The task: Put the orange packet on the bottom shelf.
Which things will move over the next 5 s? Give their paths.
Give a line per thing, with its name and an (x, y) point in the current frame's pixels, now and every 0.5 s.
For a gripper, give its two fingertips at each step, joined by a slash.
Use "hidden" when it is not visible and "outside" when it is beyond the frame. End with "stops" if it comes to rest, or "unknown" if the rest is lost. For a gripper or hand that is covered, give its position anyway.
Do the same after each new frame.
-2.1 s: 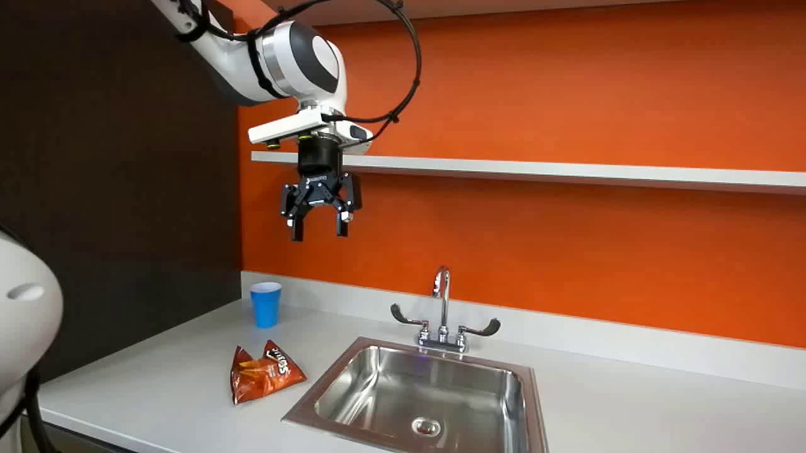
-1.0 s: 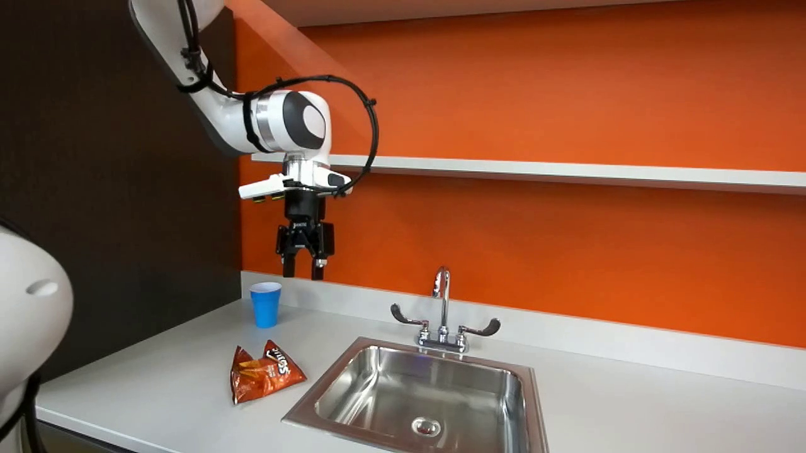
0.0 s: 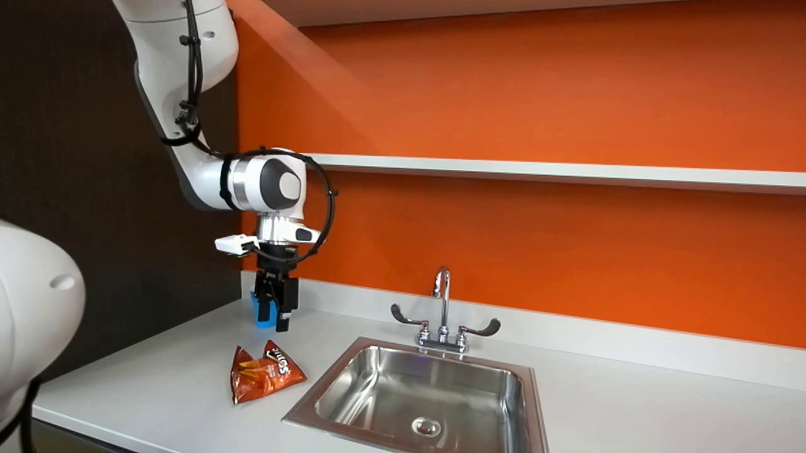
orange chip packet: (264, 374) (264, 374) (264, 374) (264, 374) (264, 374) (264, 374) (264, 375) (268, 379) (274, 367) (281, 350) (288, 333)
gripper: (284, 330)/(264, 321) (279, 343)/(260, 332) (270, 350)/(252, 339) (265, 361)/(247, 349) (269, 367)/(252, 354) (272, 370)/(256, 357) (274, 373)/(260, 361) (270, 374)/(266, 370) (270, 373)/(270, 373) (278, 361)/(278, 361) (288, 327)/(288, 327)

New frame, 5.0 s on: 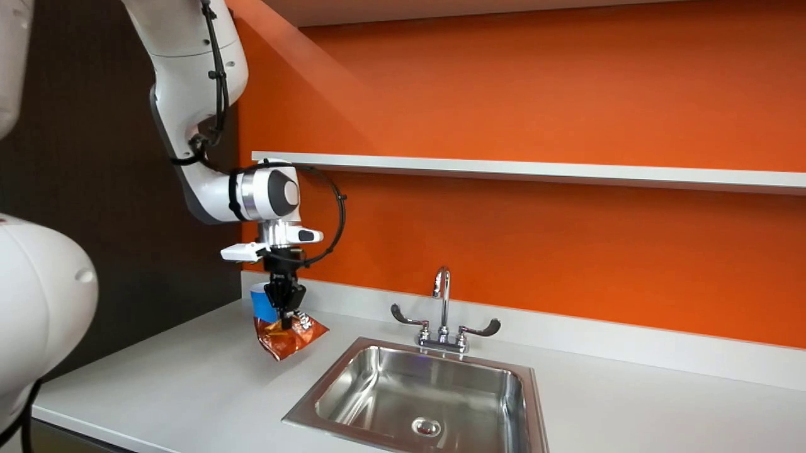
orange chip packet: (288, 333) (286, 290) (286, 247) (297, 193) (295, 148) (297, 124) (308, 124) (317, 132) (325, 140) stops
gripper: (288, 327)/(288, 327) (286, 285)/(286, 285) (289, 242)/(289, 242) (300, 187)/(299, 187) (294, 141)/(294, 142) (295, 112)/(295, 113) (313, 121)/(313, 121) (327, 131)/(327, 131) (335, 131)/(328, 134) (340, 121)/(320, 128) (339, 110)/(316, 118)

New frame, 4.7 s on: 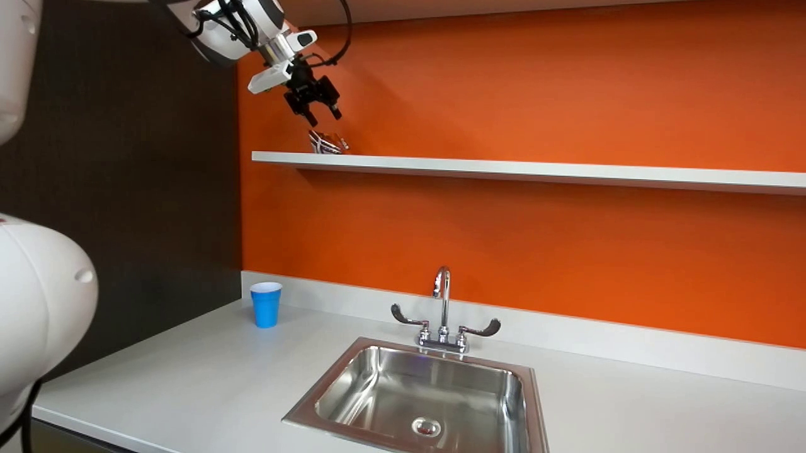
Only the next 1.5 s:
gripper: (341, 117)/(318, 125) (336, 108)/(313, 115) (322, 103)/(297, 108) (313, 110)/(285, 120)

